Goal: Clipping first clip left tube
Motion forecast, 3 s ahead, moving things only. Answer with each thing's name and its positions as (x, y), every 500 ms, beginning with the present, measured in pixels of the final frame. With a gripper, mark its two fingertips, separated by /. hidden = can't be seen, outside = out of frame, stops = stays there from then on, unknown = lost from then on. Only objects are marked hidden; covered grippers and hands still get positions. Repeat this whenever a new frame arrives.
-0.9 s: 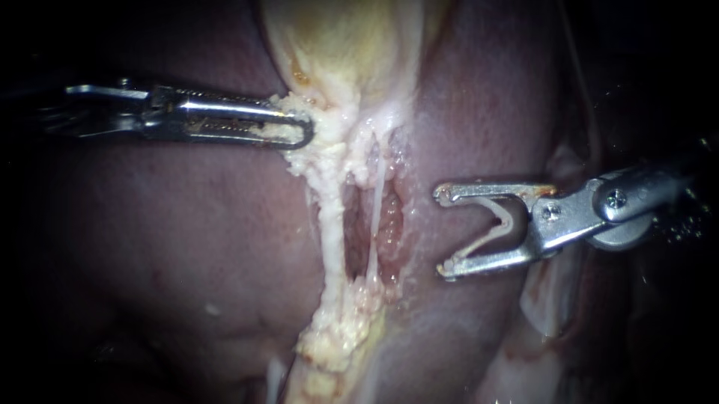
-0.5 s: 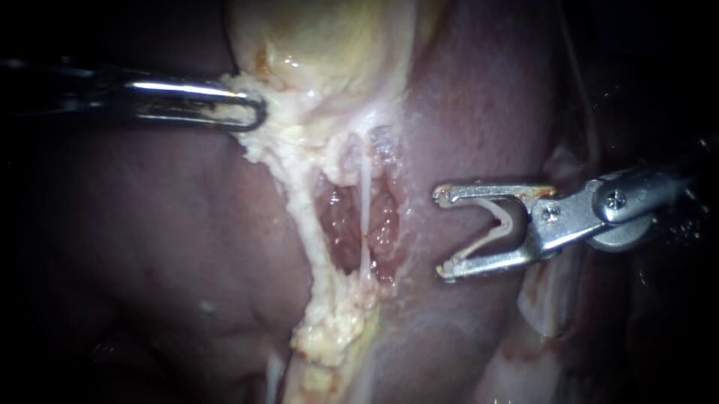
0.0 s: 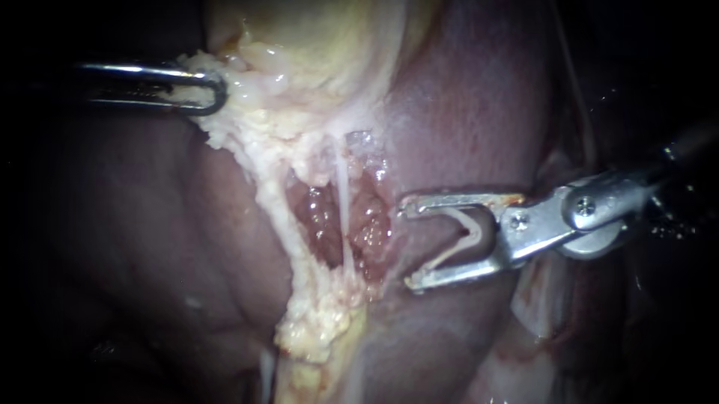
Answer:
white surgical clip: (447, 240) (382, 253) (340, 270) (311, 286) (306, 291) (300, 297) (295, 301)
left gripper: (225, 93)/(220, 85) (236, 97)/(231, 89) (242, 96)/(237, 88) (246, 96)/(242, 88) stops
right gripper: (399, 208)/(406, 284) (341, 222)/(342, 294) (301, 240)/(303, 312) (268, 259)/(278, 325) (262, 273)/(269, 321) (256, 287)/(259, 318) (252, 299)/(252, 315)

